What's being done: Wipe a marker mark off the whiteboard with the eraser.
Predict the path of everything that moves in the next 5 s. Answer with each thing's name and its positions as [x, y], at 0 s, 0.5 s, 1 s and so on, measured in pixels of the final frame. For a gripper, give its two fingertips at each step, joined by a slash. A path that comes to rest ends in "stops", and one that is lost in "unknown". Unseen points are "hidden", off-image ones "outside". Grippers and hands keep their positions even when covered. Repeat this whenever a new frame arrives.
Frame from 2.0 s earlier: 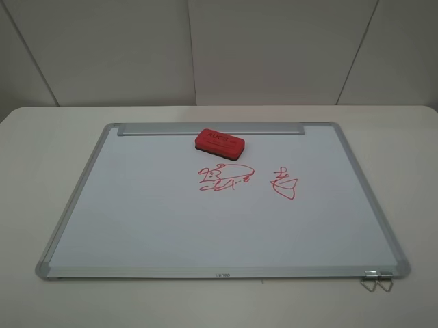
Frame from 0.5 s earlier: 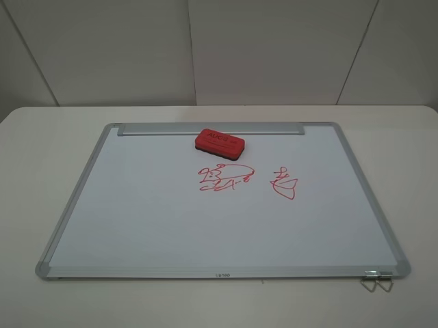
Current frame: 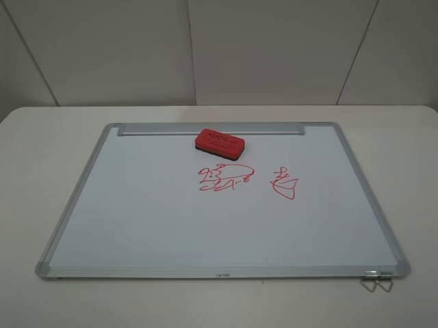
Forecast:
red whiteboard eraser: [220, 144] [220, 144] [220, 144] [220, 144] [220, 144] [220, 144] [220, 144] [220, 144] [220, 142] [220, 138] [203, 145]
black robot gripper: outside outside outside [234, 134]/[261, 106] [216, 144]/[236, 116] [214, 153]/[233, 126] [213, 156]/[231, 130] [214, 157]/[227, 134] [216, 153]/[225, 136] [216, 147]/[225, 131] [196, 151]/[211, 138]

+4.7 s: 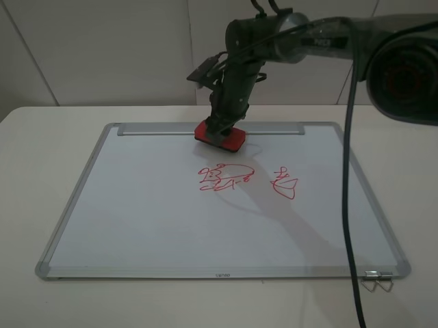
red whiteboard eraser: [220, 136] [194, 150] [179, 164] [180, 176] [195, 178] [219, 170] [242, 162] [247, 163] [229, 177] [198, 200] [208, 192]
black robot gripper: [216, 145]/[225, 129] [184, 154]/[204, 143] [167, 166]/[191, 157] [169, 179]/[193, 170] [183, 182]/[207, 172] [207, 173]/[230, 164] [230, 165]/[253, 156] [236, 166]/[259, 157] [217, 180]/[240, 170] [184, 204]/[208, 192] [195, 196]/[219, 185]

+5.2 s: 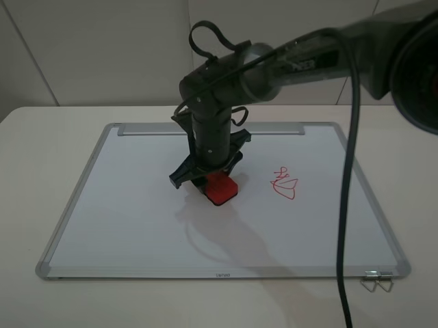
red whiteboard eraser: [215, 187] [245, 168] [254, 165] [249, 140] [292, 150] [333, 192] [344, 210] [337, 213] stops
black robot gripper: [203, 191]/[226, 180] [232, 172]/[255, 162] [242, 168]/[264, 159] [237, 144]/[263, 136] [279, 154]/[307, 148] [318, 194]/[347, 190] [328, 212]/[358, 209] [321, 202]/[376, 199] [342, 166]/[402, 163] outside outside

